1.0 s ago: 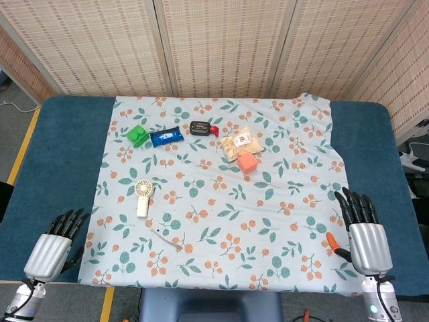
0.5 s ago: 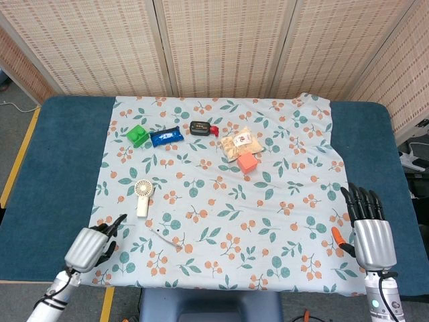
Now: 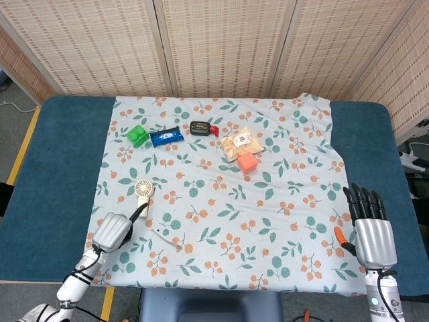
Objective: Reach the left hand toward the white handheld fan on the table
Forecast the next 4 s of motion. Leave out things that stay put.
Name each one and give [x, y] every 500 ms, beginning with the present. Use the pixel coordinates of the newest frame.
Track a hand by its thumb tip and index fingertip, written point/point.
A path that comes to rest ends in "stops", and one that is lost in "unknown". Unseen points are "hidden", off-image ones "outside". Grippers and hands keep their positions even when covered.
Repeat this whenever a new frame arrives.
left robot hand: [131, 227]/[147, 203] [125, 223]/[139, 200] [125, 221]/[139, 198] [126, 220]/[140, 198] [127, 220]/[141, 197] [128, 221]/[143, 198] [128, 221]/[142, 197] [126, 219]/[141, 194] [125, 215]/[139, 190]

